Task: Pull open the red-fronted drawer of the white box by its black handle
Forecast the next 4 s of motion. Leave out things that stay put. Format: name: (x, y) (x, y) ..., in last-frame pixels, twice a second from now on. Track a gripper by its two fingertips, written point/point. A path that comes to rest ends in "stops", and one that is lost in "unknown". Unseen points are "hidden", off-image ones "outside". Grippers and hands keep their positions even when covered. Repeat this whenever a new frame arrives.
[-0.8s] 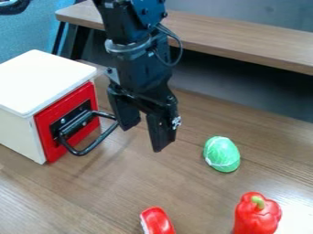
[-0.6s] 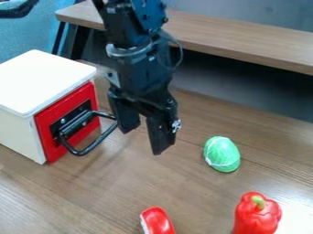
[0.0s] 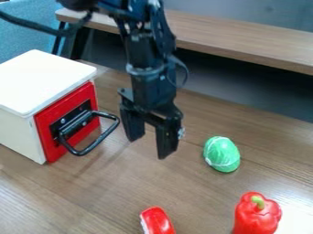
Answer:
red-fronted drawer with black handle: (43, 111) (43, 111) (43, 111) (43, 111) (43, 111) (43, 111) (63, 118) (84, 125) (92, 128)
black robot gripper: (137, 138)/(167, 155) (119, 140)/(148, 156) (105, 139)/(134, 154) (92, 138)/(120, 152) (86, 141)/(114, 154) (93, 151)/(120, 163) (119, 160)/(145, 174) (145, 166)/(171, 184) (151, 171)/(178, 190)

